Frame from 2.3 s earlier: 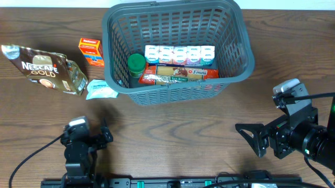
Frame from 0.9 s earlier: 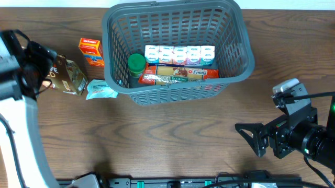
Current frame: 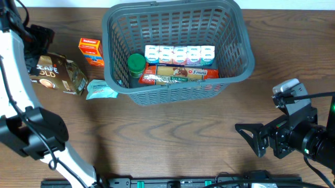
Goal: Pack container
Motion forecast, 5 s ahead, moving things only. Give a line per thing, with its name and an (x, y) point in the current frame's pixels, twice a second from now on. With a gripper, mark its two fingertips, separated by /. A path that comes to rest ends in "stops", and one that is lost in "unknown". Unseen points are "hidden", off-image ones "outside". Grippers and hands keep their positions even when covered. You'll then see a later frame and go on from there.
brown Nescafe Gold coffee bag: (47, 69) (49, 71) (51, 72) (47, 66) (50, 36) (116, 14) (186, 27) (191, 39) (197, 50) (199, 54) (199, 54)
robot's left gripper: (39, 70)/(51, 44) (51, 82)/(63, 60) (57, 73)/(58, 70) (47, 68)/(48, 67) (36, 19)/(37, 18) (117, 19)/(118, 19) (151, 49)/(152, 50) (186, 35)/(186, 36) (173, 18)/(204, 35) (99, 25)/(143, 24) outside/(46, 35)

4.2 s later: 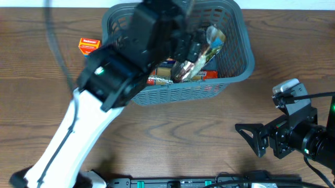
robot's left gripper: (164, 16)/(199, 31) (62, 33)/(107, 25) outside/(44, 34) (23, 33)/(59, 20) (46, 44)/(69, 25) (72, 45)/(90, 26) (80, 55)/(95, 35) (83, 55)/(97, 35) (89, 57)/(102, 38) (93, 55)/(100, 45) (95, 58)/(99, 52)

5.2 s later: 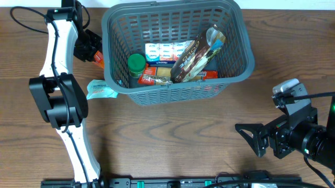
orange Redoxon box: (95, 56) (100, 41) (105, 25) (117, 24) (138, 43) (146, 65) (145, 75) stops
robot's left gripper: (95, 59)/(99, 54) (73, 39)/(78, 34) (74, 21)/(84, 18) (126, 35)/(135, 36) (138, 46)/(146, 47) (112, 39)/(143, 42) (10, 58)/(45, 39) (61, 88)/(80, 67) (87, 91)/(102, 71) (97, 95)/(110, 76) (99, 95)/(110, 79)

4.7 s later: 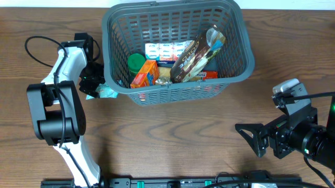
light teal wipes packet: (102, 89) (101, 90) (101, 90) (108, 81) (127, 56) (147, 31) (161, 56) (166, 68) stops
robot's left gripper: (99, 96)/(110, 80) (99, 97)/(110, 81) (103, 94)/(107, 87) (89, 82)/(91, 78) (68, 31)/(72, 27) (145, 34)/(150, 34) (130, 38)/(160, 40) (117, 42)/(149, 44) (111, 65)/(142, 67) (61, 117)/(98, 115) (59, 152)/(94, 146)

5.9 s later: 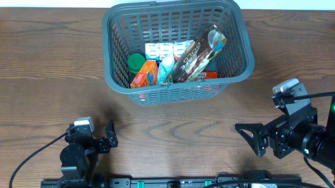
robot's right gripper: (241, 124)/(274, 107) (241, 124)/(274, 107) (241, 124)/(274, 107) (242, 124)/(274, 106) (248, 126)/(283, 108) (235, 131)/(266, 116) (222, 127)/(249, 116) (214, 126)/(238, 115) stops

